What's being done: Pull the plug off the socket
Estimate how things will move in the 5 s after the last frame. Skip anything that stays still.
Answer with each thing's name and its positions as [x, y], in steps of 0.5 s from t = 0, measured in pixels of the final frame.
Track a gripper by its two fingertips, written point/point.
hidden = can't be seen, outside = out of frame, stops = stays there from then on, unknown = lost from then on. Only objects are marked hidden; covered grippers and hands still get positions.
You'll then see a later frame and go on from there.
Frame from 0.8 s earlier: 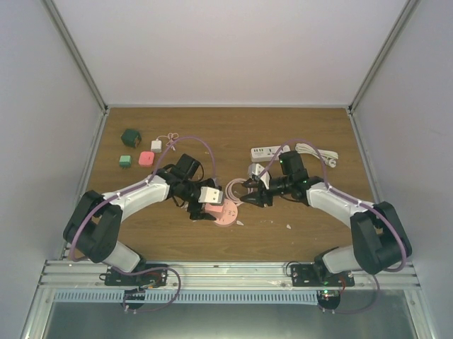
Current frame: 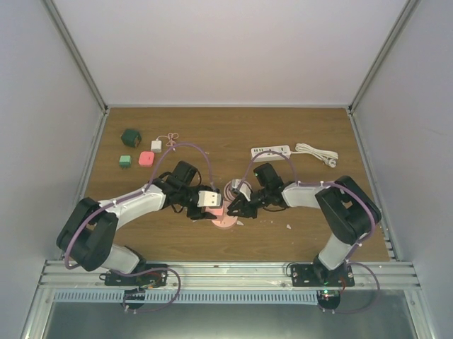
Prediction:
pink cube plug adapter: [214, 208] [213, 207] [208, 210] [205, 212] [202, 214] [198, 215] [193, 215] [191, 214] [187, 195] [175, 184] [171, 175]
round pink socket with cord: [224, 215] [223, 216] [218, 218] [215, 219] [212, 221] [207, 222] [203, 222] stops
robot's left gripper: [217, 201]/[216, 218] [216, 201]/[215, 217] [211, 203]/[210, 219] [208, 204]/[206, 221] [204, 205]/[203, 221] [201, 207]/[200, 224] [195, 207]/[195, 224] [194, 207]/[194, 225] [186, 185]/[189, 202] [170, 176]/[177, 187] [167, 169]/[174, 175]
robot's right gripper: [228, 213]/[229, 209] [224, 212]/[225, 207] [220, 212]/[221, 207] [217, 216]/[217, 207] [216, 221]/[216, 210] [210, 223]/[210, 212] [205, 224]/[205, 213] [204, 224]/[203, 214] [205, 225]/[205, 214] [209, 223]/[209, 210] [209, 220]/[209, 206]

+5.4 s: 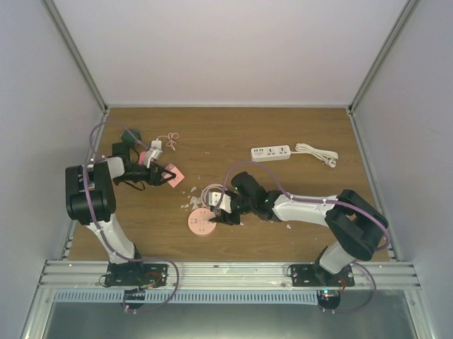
pink cube plug adapter: [173, 175] [172, 174] [168, 172] [163, 169] stops
round pink socket with cord: [202, 222] [202, 222] [202, 222] [202, 222] [202, 222] [205, 216] [217, 206] [240, 192] [263, 181] [268, 180] [268, 180]
robot's left gripper: [168, 171]/[175, 175] [162, 169]/[172, 174] [154, 168]/[166, 172] [147, 162]/[164, 169] [147, 167]/[165, 180] [147, 168]/[165, 181] [147, 169]/[165, 182] [147, 169]/[165, 182] [148, 170]/[166, 183] [147, 167]/[165, 179] [120, 123]/[141, 134]
robot's right gripper: [210, 220]/[210, 206] [211, 216]/[212, 201] [211, 206]/[212, 190] [216, 196]/[217, 181] [216, 194]/[216, 179] [224, 189]/[226, 175] [246, 189]/[250, 175] [272, 180]/[278, 167] [300, 179]/[309, 168] [303, 174]/[314, 161] [305, 144]/[324, 125]

